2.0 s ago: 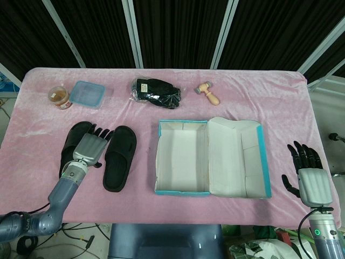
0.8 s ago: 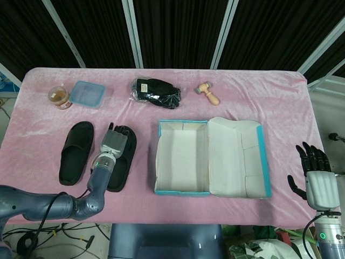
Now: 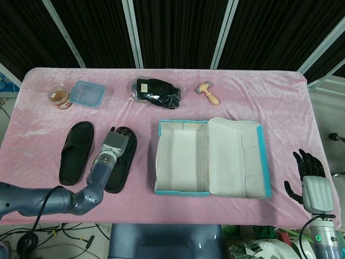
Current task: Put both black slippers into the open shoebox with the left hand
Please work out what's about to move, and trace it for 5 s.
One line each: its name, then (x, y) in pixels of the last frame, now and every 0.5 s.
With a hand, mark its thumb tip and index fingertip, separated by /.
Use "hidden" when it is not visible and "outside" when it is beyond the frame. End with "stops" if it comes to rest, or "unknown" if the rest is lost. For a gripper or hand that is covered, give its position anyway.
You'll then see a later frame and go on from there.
black slipper: (120, 159) (119, 160) (123, 161) (125, 152) (158, 142) (187, 145) (193, 153) (194, 157) (194, 158) (195, 160) (194, 161)
left hand: (119, 154)/(130, 135) (116, 154)/(125, 135) (116, 155)/(124, 131) (116, 151)/(121, 121) (147, 145)/(154, 114) (176, 148)/(182, 118) (181, 154)/(189, 126) (183, 158)/(190, 131) (183, 158)/(191, 132) (184, 159)/(192, 134) (183, 160)/(192, 136)
right hand: (286, 181)/(294, 152) (286, 181)/(294, 152) (285, 180)/(293, 150) (284, 178)/(290, 148) (287, 178)/(294, 148) (292, 178)/(300, 148) (293, 179)/(301, 148) (294, 179)/(303, 149) (294, 180)/(302, 149) stops

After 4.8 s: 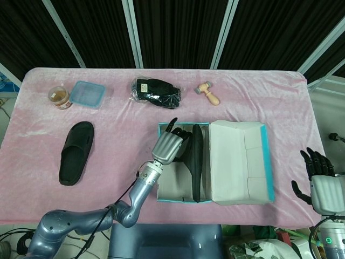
black slipper: (195, 161) (194, 162) (188, 161) (189, 159) stops
left hand: (183, 160)/(192, 135) (183, 161)/(191, 137) (181, 160)/(190, 135) (175, 162)/(186, 131) (176, 160)/(188, 134) (187, 164)/(197, 143) (191, 168)/(199, 146) (185, 170)/(190, 137) (141, 165)/(147, 127) (92, 162)/(97, 127) (77, 157)/(79, 126)
right hand: (293, 181)/(301, 151) (292, 181)/(298, 151) (292, 182)/(298, 151) (292, 182)/(298, 151) (292, 181)/(298, 151) (293, 181)/(298, 151) (293, 181)/(300, 152) (293, 180)/(299, 152) (290, 179)/(295, 150) stops

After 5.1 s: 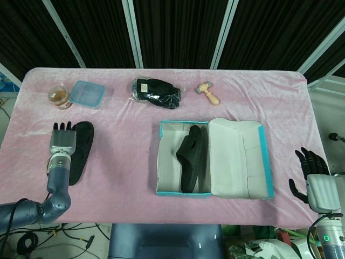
black slipper: (76, 153) (76, 153) (78, 153) (78, 154) (78, 155) (77, 156) (76, 159) (78, 163) (99, 146) (129, 140) (160, 146)
left hand: (74, 155)/(75, 126) (76, 152)/(81, 125) (78, 150)/(88, 127) (77, 150)/(85, 128) (78, 150)/(85, 129) (77, 151)/(84, 129) (74, 153)/(80, 131) (75, 155)/(80, 133) (94, 143)/(94, 117) (119, 140)/(125, 110) (150, 148)/(157, 116)

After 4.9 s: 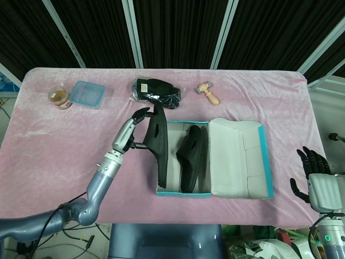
black slipper: (189, 158) (193, 160) (194, 161) stops
black slipper: (157, 144) (170, 152) (172, 153) (171, 154) (171, 159) (172, 160) stops
left hand: (147, 146)/(154, 114) (162, 153)/(169, 123) (163, 154)/(170, 125) (163, 156)/(171, 128) (164, 161)/(174, 134) (161, 163)/(169, 129) (162, 165)/(166, 132) (168, 171)/(170, 145) (172, 176)/(174, 153) (158, 174)/(156, 135) (68, 183)/(47, 148)

